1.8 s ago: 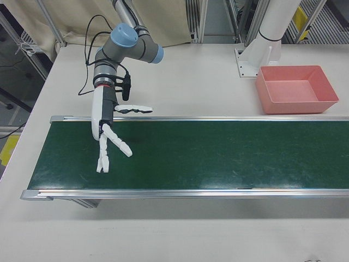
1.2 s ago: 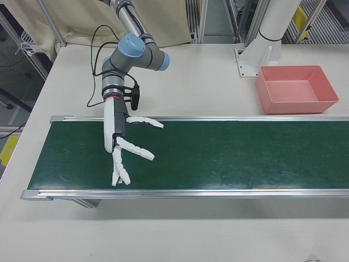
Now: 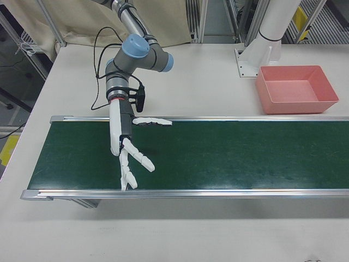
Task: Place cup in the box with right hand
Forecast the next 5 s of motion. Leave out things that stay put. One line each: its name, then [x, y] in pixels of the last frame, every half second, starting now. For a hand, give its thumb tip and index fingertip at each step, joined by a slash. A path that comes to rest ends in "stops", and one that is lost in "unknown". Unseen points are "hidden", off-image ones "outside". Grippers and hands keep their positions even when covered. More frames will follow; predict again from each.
white five-fingered robot hand: [172, 123]/[153, 170] [171, 123]/[152, 165] [169, 121]/[154, 159] [167, 120]/[156, 152] [166, 118]/[159, 146] [167, 114]/[161, 148] [169, 109]/[164, 150] [169, 108]/[161, 157] [170, 109]/[157, 164] [170, 109]/[157, 162] [169, 109]/[159, 159]

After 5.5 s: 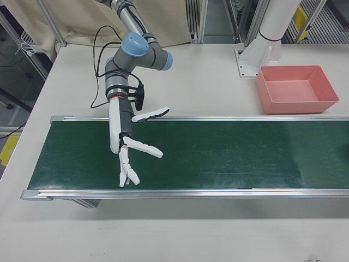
blue plastic cup: hidden hidden [335, 141] [323, 141] [305, 141] [289, 141] [275, 140] [260, 140] [244, 140] [227, 140] [209, 140]
white five-fingered robot hand: [168, 109]/[162, 156] [168, 110]/[161, 157] [171, 111]/[163, 160] [178, 113]/[171, 164] [183, 114]/[178, 162] [183, 116]/[176, 165] [184, 119]/[173, 169] [184, 122]/[171, 172] [189, 122]/[177, 172] [195, 122]/[185, 172] [199, 121]/[191, 170]

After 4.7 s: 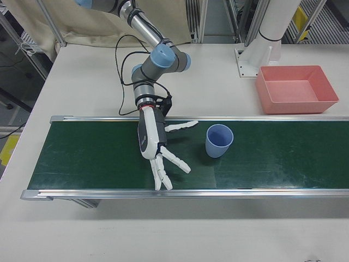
blue plastic cup: [219, 140] [200, 140] [190, 141] [200, 131] [234, 109] [269, 86] [284, 72] [290, 63] [297, 53] [289, 62] [275, 79]
white five-fingered robot hand: [198, 122]/[189, 171] [200, 122]/[193, 170] [201, 126]/[193, 170] [216, 119]/[211, 157] [246, 97]/[250, 127] [276, 76]/[290, 97] [288, 63]/[306, 80] [293, 54]/[311, 69] [297, 45]/[316, 58] [300, 42]/[323, 56] [301, 42]/[330, 56]

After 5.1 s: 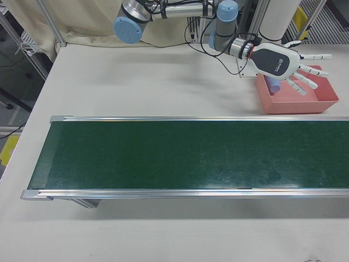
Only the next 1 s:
white five-fingered robot hand: [301, 42]/[332, 56] [255, 77]/[272, 96] [209, 112]/[212, 137]

